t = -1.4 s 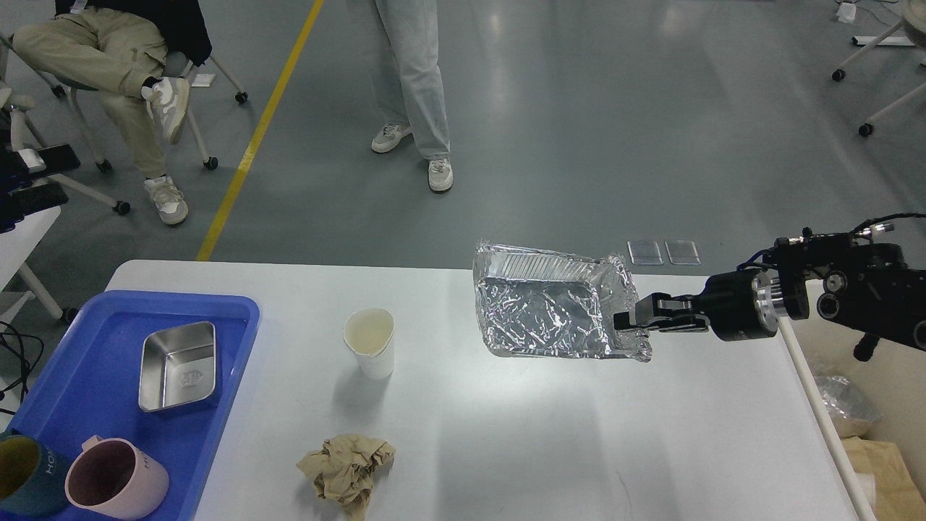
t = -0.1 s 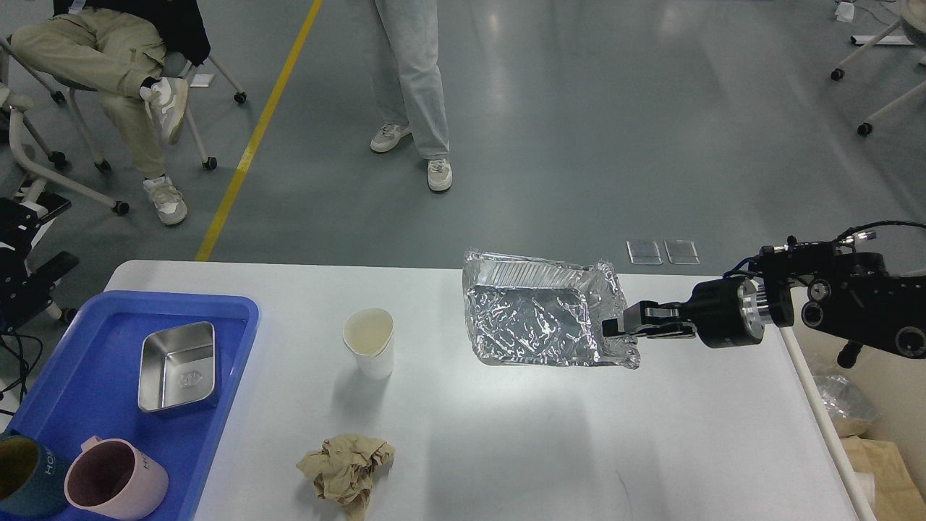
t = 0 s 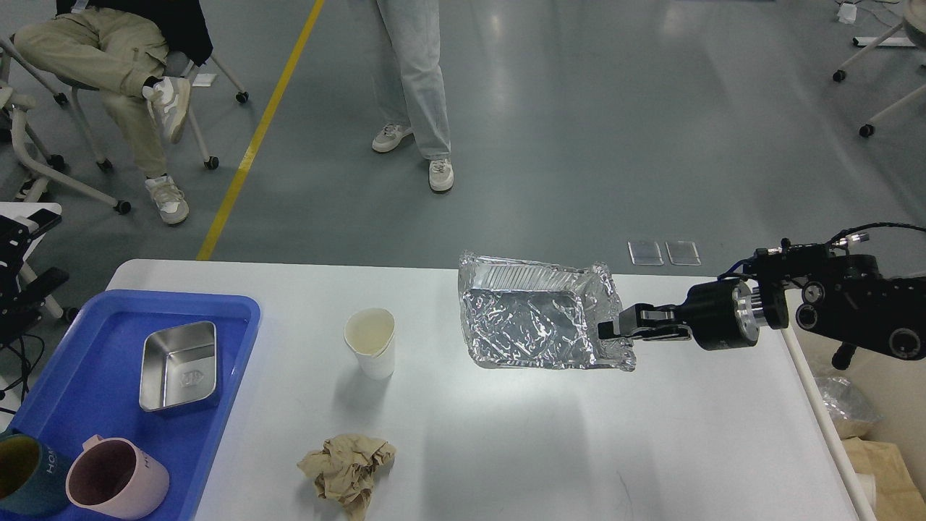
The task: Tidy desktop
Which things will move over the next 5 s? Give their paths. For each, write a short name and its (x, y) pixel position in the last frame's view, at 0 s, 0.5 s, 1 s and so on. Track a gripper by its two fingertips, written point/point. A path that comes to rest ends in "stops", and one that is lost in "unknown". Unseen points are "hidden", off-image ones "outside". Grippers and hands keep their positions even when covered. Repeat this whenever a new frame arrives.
aluminium foil tray: (541, 314) (539, 318) (536, 321) (531, 327) (529, 328) (526, 330) stops
robot's left gripper: (55, 219)/(60, 272) (115, 369)/(58, 383) (91, 324)/(32, 288) (55, 253)/outside (39, 253)/outside (45, 271)/outside (128, 257)/(77, 258) (276, 280)/(233, 264) (342, 301)/(305, 283) (358, 314)/(332, 299) (348, 321)/(337, 314)
robot's right gripper: (593, 331)/(593, 331) (593, 335)/(593, 335) (590, 340)/(590, 340) (584, 341)/(584, 341) (580, 345)/(580, 345) stops

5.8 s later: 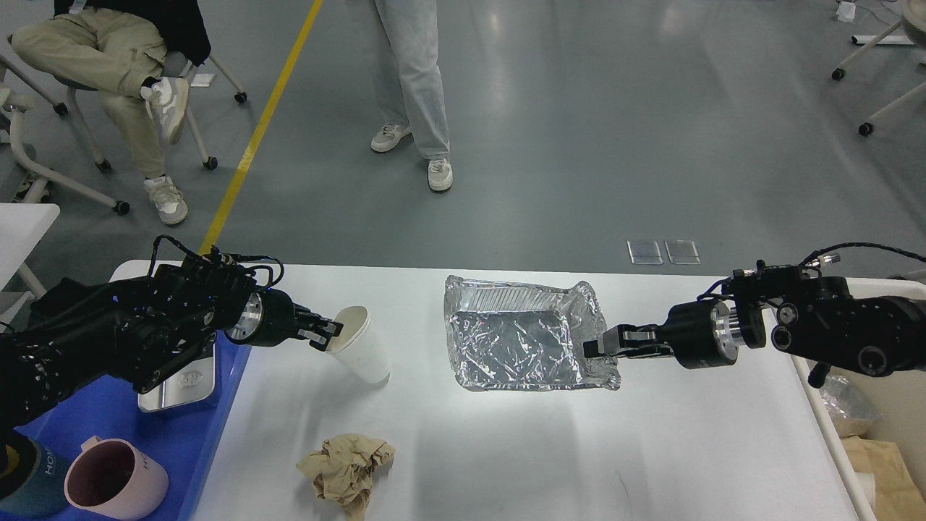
white paper cup: (357, 344) (356, 282) (379, 201) (518, 176) (536, 224) (538, 264) (548, 297) (548, 306) (549, 311) stops
robot's left gripper: (338, 325)/(338, 325) (340, 276)/(340, 276) (352, 148)/(352, 148) (514, 147)/(513, 147) (573, 209)/(572, 208) (539, 247)/(537, 246) (548, 265)/(545, 262) (551, 270)/(546, 264) (562, 277)/(544, 257) (574, 237)/(533, 201) (408, 203)/(372, 171)
robot's right gripper: (579, 350)/(579, 350) (578, 348)/(578, 348) (572, 345)/(572, 345) (568, 345)/(568, 345) (563, 347)/(563, 347) (592, 345)/(592, 345) (593, 333)/(593, 333) stops

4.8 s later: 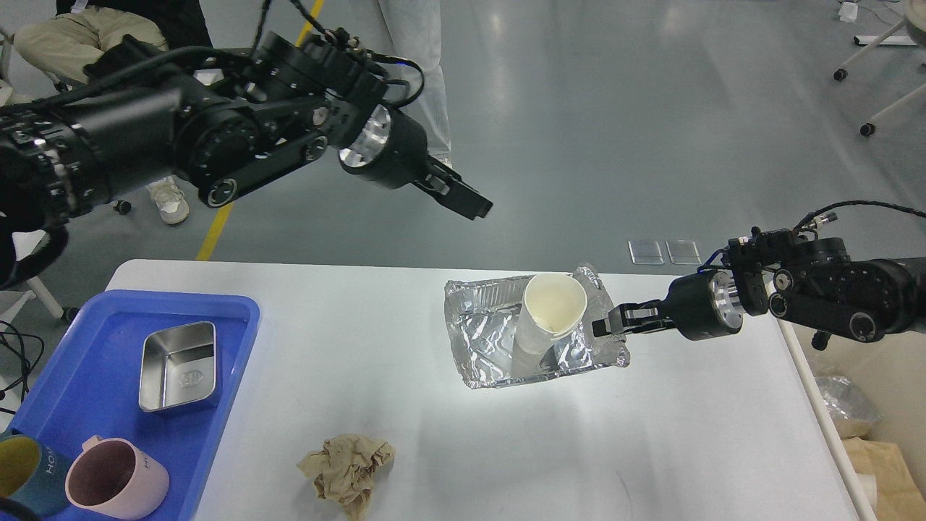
aluminium foil tray: (532, 330) (532, 331) (527, 334) (522, 327) (521, 335) (520, 340) (522, 344) (524, 350) stops
white paper cup: (548, 314) (554, 317) (552, 321) (554, 320) (553, 328) (554, 335) (560, 339) (564, 345) stops
robot's left gripper: (481, 203)/(442, 172) (346, 217)/(309, 193) (228, 87)/(224, 126) (95, 68)/(127, 118) (186, 255)/(151, 272) (132, 320)/(85, 318) (119, 298)/(71, 292) (237, 377)/(198, 364) (311, 442)/(278, 414) (348, 458)/(318, 426) (317, 470)/(317, 470)
robot's right gripper: (589, 330)/(589, 330) (588, 331)/(588, 331) (580, 335)/(580, 335) (577, 331)/(577, 331) (574, 340)/(574, 340) (575, 346)/(575, 346) (577, 350)/(577, 350) stops

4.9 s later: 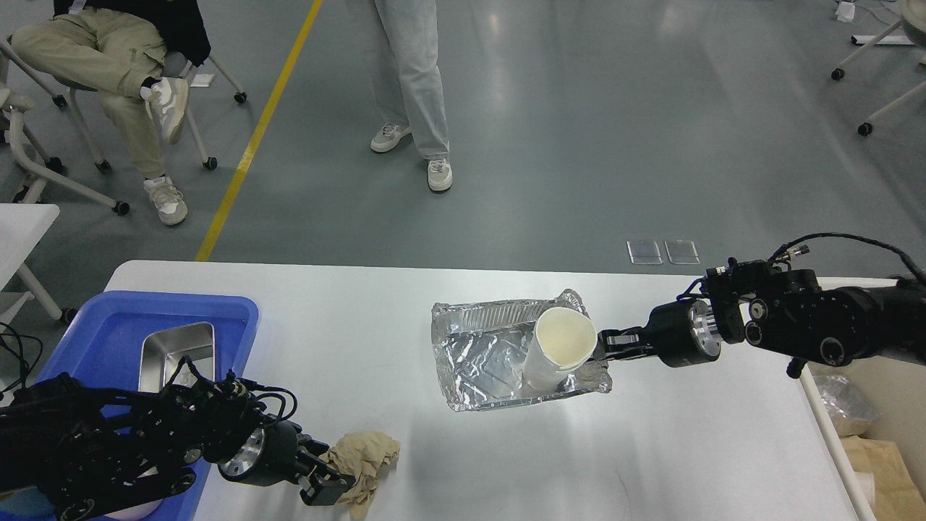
aluminium foil tray: (518, 352) (518, 355) (511, 355) (504, 356) (501, 352) (502, 344) (502, 341) (501, 347) (541, 334) (625, 301) (767, 270)
white paper cup: (558, 347) (560, 350) (553, 349) (546, 348) (543, 344) (546, 336) (546, 332) (542, 359) (553, 352) (626, 316) (760, 282)
crumpled brown paper: (357, 469) (329, 439) (344, 350) (360, 261) (406, 259) (446, 297) (473, 303) (475, 349) (509, 334) (586, 294) (728, 253)
robot's left gripper: (338, 466)/(338, 465) (306, 450)/(306, 450) (274, 391)/(274, 391) (305, 272)/(305, 272) (381, 285)/(381, 285) (422, 319)/(422, 319) (458, 321)/(437, 296) (479, 316)/(447, 282) (479, 272)/(442, 246) (424, 179)/(386, 177) (335, 140)/(307, 160)
robot's right gripper: (572, 355)/(572, 355) (573, 358)/(573, 358) (572, 355)/(572, 355) (560, 348)/(560, 348) (557, 351)/(557, 351) (557, 339)/(557, 339) (557, 337)/(557, 337) (559, 336)/(559, 336) (594, 328)/(594, 328) (687, 321)/(687, 321) (831, 297)/(831, 297)

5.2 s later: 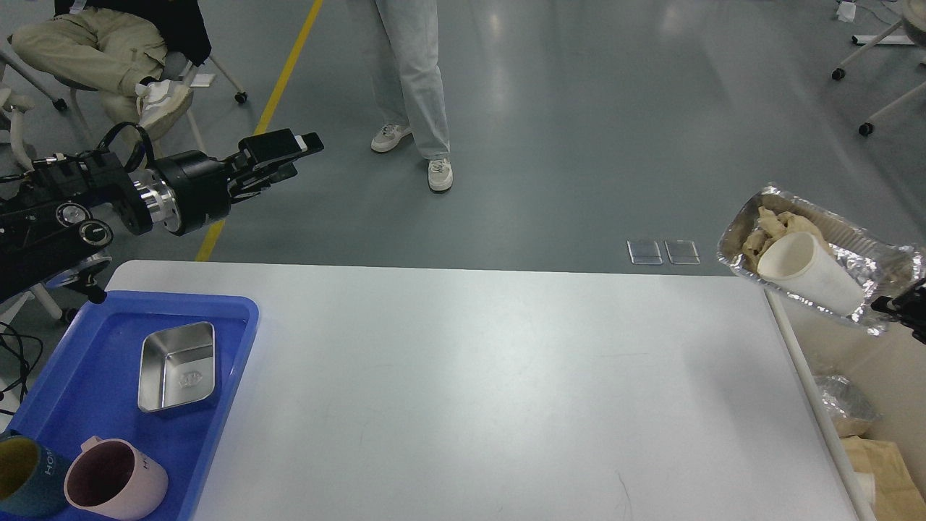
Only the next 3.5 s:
aluminium foil tray: (819, 260) (890, 313) (899, 365) (898, 398) (877, 466) stops
white paper cup: (809, 272) (899, 326) (909, 373) (906, 397) hidden hidden hidden hidden
crumpled brown paper: (780, 240) (867, 286) (877, 335) (877, 364) hidden hidden hidden hidden
robot's left gripper: (317, 138)/(293, 162) (232, 133)/(220, 169) (133, 139)/(138, 186) (102, 139)/(113, 188) (80, 133)/(93, 186) (44, 104)/(71, 160) (5, 78)/(64, 129) (32, 95)/(101, 138)
robot's right gripper: (875, 302)/(875, 302) outside outside outside outside outside (817, 145)/(794, 198) (687, 85)/(639, 130)

